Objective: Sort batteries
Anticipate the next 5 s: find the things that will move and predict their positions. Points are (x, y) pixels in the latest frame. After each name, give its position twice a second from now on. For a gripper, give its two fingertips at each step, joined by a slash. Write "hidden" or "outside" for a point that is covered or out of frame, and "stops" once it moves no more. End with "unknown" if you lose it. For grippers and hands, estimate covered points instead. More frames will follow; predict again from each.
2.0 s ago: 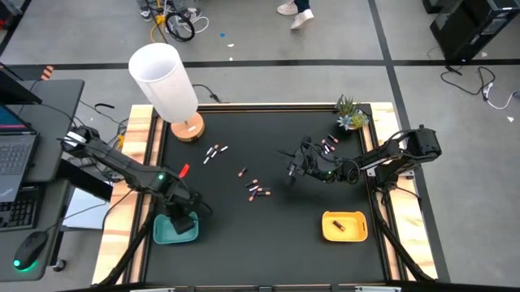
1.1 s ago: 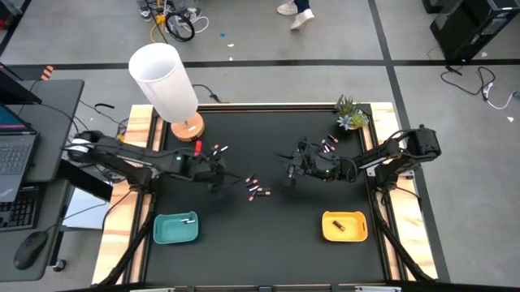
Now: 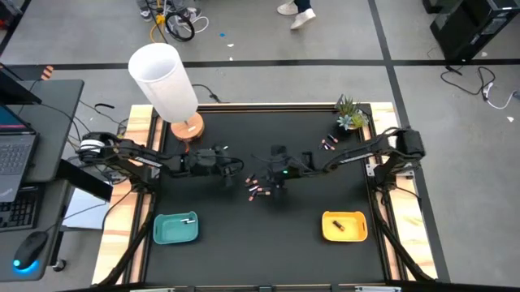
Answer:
black and copper battery: (250, 178) (250, 178) (250, 178) (249, 177) hidden hidden hidden hidden hidden (340, 217) (340, 217)
left gripper: (231, 170)/(230, 161) (230, 171)/(228, 163) (231, 175)/(228, 167) (231, 177)/(228, 169) (231, 175)/(229, 169) (233, 169)/(232, 165) (235, 166)/(234, 163) (236, 168)/(235, 165) (236, 169)/(235, 167) stops
right gripper: (265, 168)/(266, 178) (251, 173)/(255, 182) (249, 174)/(253, 182) (249, 174)/(251, 179) (253, 165)/(255, 170) (299, 193)/(301, 197) (332, 213)/(333, 218) (339, 216)/(340, 222) (336, 207)/(338, 214) (322, 173)/(321, 181) (324, 145)/(321, 152)

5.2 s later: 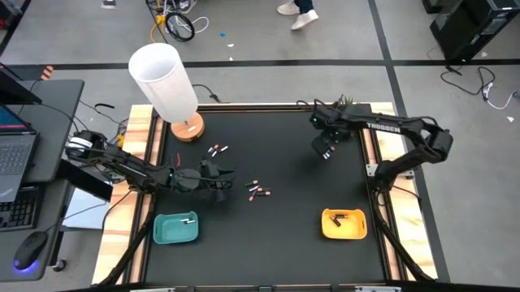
right gripper: (328, 138)/(323, 145) (332, 136)/(327, 144) (333, 136)/(329, 142) (333, 136)/(329, 142) (333, 137)/(330, 141) (332, 137)/(329, 141) (328, 133)/(325, 137) (326, 149)/(323, 153) (331, 180)/(329, 184) (341, 212)/(338, 216) (342, 223)/(340, 227)

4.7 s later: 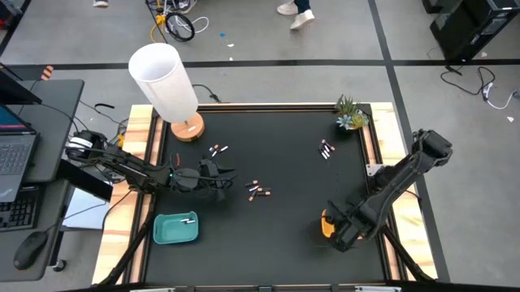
left gripper: (236, 171)/(236, 169) (236, 171)/(236, 169) (236, 171)/(236, 169) (236, 171)/(236, 169) (236, 171)/(236, 169) (236, 171)/(236, 169) (236, 174)/(235, 171) (234, 178)/(234, 175) (230, 173)/(228, 168) (224, 161)/(221, 153) (226, 156)/(221, 147)
right gripper: (345, 226)/(343, 230) (339, 219)/(337, 224) (338, 216)/(336, 220) (340, 213)/(336, 219) (341, 211)/(336, 218) (341, 206)/(336, 213) (320, 192)/(317, 200) (287, 175)/(286, 183) (268, 166)/(267, 175) (261, 160)/(260, 169) (268, 157)/(268, 161)

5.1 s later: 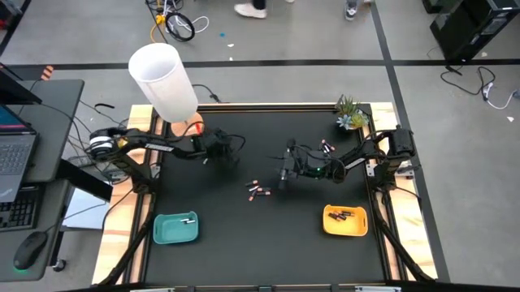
left gripper: (227, 155)/(221, 147) (226, 154)/(220, 147) (225, 154)/(220, 147) (226, 153)/(220, 146) (224, 152)/(221, 148) (223, 151)/(220, 148) (219, 154)/(217, 151) (203, 176)/(201, 173) (184, 213)/(181, 210) (185, 223)/(182, 220) (187, 226)/(183, 222)
right gripper: (270, 157)/(270, 160) (267, 157)/(267, 161) (267, 157)/(267, 161) (267, 157)/(267, 161) (267, 157)/(267, 161) (267, 157)/(267, 161) (268, 155)/(267, 158) (269, 150)/(269, 152) (271, 144)/(270, 147) stops

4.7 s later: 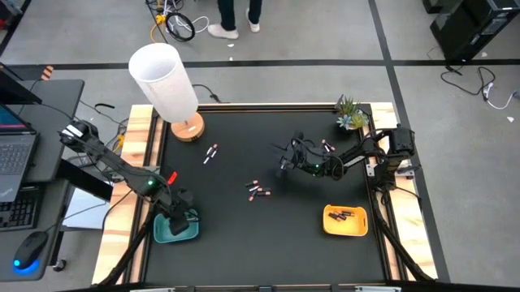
left gripper: (186, 225)/(184, 221) (187, 228)/(183, 222) (192, 221)/(187, 215) (204, 201)/(199, 194) (216, 181)/(211, 174) (224, 166)/(219, 159) (226, 160)/(222, 152) (227, 158)/(224, 150) (227, 158)/(224, 150) (228, 156)/(225, 149) (229, 151)/(226, 147)
right gripper: (270, 143)/(269, 145) (271, 143)/(270, 145) (275, 145)/(274, 148) (283, 151)/(281, 156) (291, 157)/(289, 163) (303, 157)/(300, 164) (322, 147)/(317, 153) (330, 142)/(324, 149) (330, 142)/(325, 148) (332, 156)/(329, 160) (337, 179)/(333, 183)

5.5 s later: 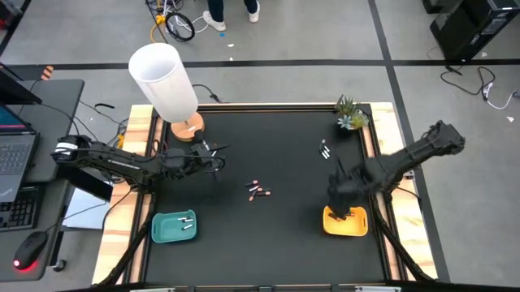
black and copper battery: (252, 183) (252, 183) (252, 183) (252, 183) (252, 183) (252, 183) (252, 183) (252, 183) (252, 183) (256, 177) (269, 177)
left gripper: (231, 147)/(227, 144) (232, 150)/(229, 148) (232, 154)/(230, 151) (233, 157)/(232, 154) (236, 161)/(234, 158) (238, 168)/(236, 163) (238, 180)/(235, 172) (243, 182)/(241, 175) (249, 184)/(247, 178) (256, 180)/(254, 175) (267, 179)/(266, 174)
right gripper: (341, 202)/(338, 206) (339, 204)/(336, 209) (337, 206)/(333, 211) (336, 208)/(331, 214) (318, 192)/(314, 198) (275, 165)/(274, 173) (273, 149)/(272, 155) (276, 151)/(275, 157) (279, 153)/(278, 159) (282, 154)/(282, 162) (284, 168)/(285, 178)

